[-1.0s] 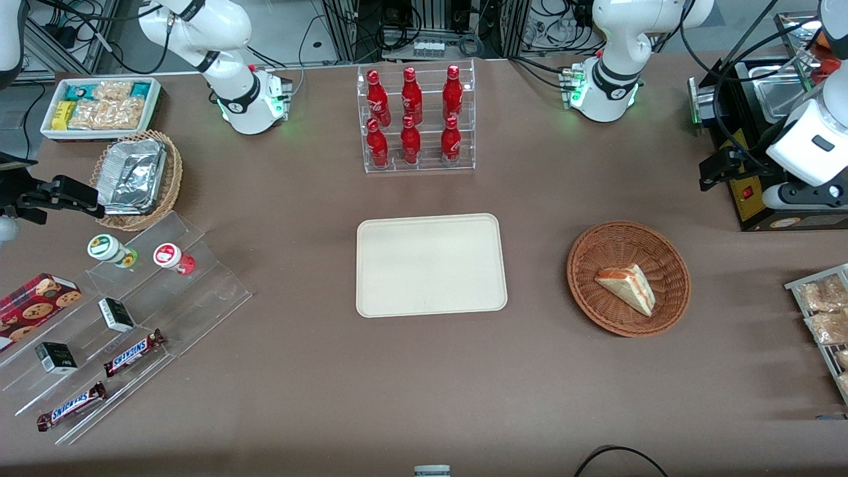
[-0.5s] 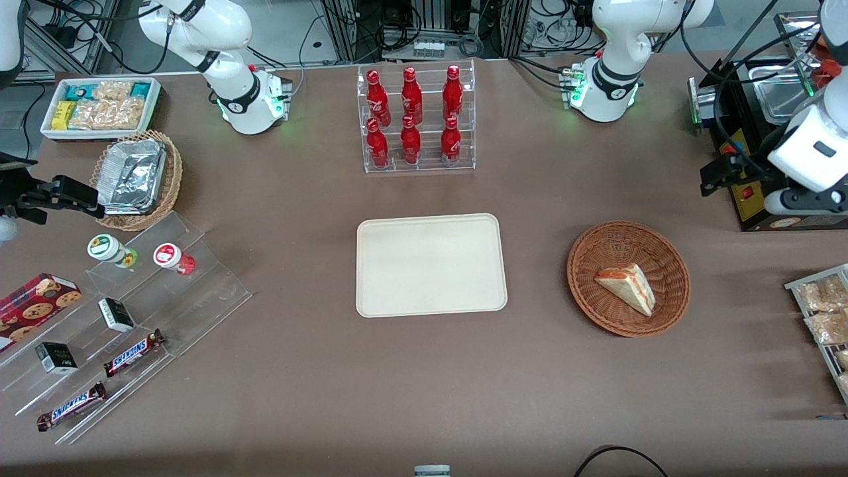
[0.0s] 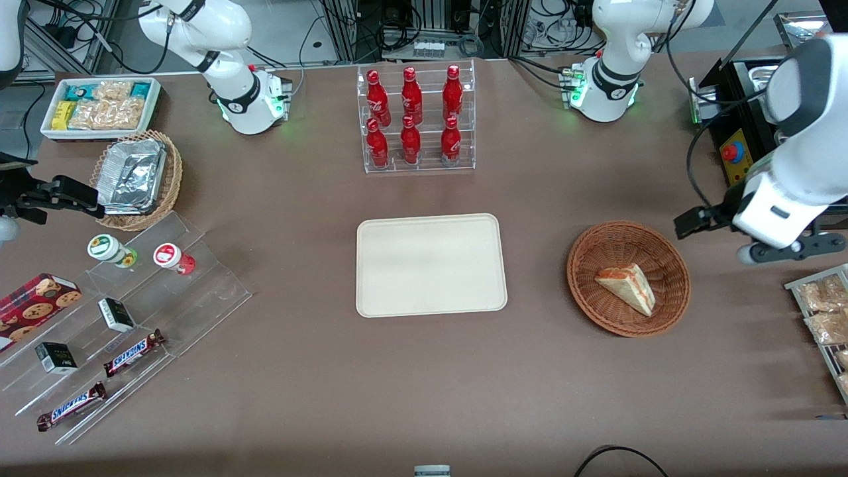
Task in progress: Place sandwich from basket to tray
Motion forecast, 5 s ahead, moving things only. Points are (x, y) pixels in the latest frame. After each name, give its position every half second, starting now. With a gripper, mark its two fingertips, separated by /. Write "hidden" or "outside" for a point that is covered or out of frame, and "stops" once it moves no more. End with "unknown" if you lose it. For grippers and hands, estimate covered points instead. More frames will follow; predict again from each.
triangular sandwich: (629, 286) (629, 286) (629, 286) (629, 286) (629, 286) (629, 286) (630, 287) (632, 288) (621, 282) (555, 273) (494, 266)
gripper: (679, 235)/(728, 227) (651, 261)/(687, 243) (630, 266)/(659, 245) (626, 277)/(652, 255) (622, 283)/(647, 261) (623, 289)/(647, 267) (625, 287)/(640, 274) (632, 286)/(639, 280) (627, 278)/(633, 274) (561, 266)/(568, 264) (475, 244)/(481, 243)

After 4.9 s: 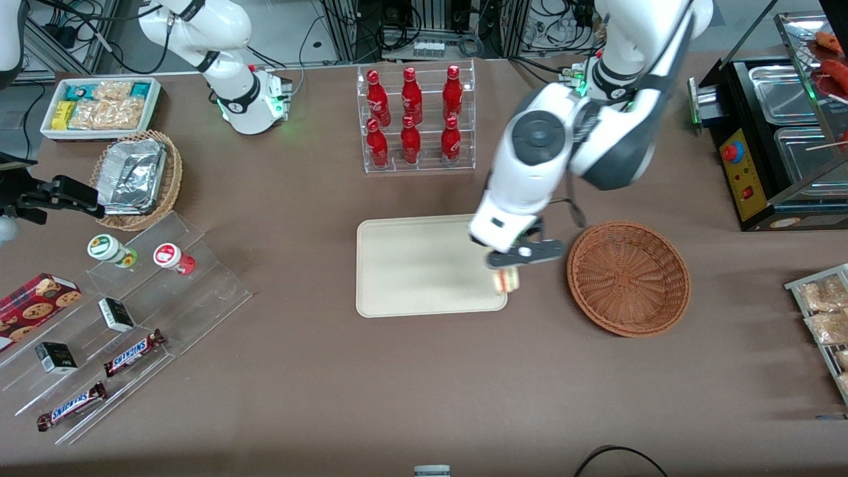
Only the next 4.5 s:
triangular sandwich: (504, 266) (463, 264) (431, 261) (424, 258) stops
gripper: (493, 247)/(500, 246) (440, 248)/(446, 248) (429, 249)/(435, 249) (420, 247)/(425, 247) (414, 249)/(433, 249) (416, 254)/(456, 251) (469, 241)/(515, 231) (546, 229)/(594, 214) (623, 200)/(673, 188) (678, 187)/(731, 180)

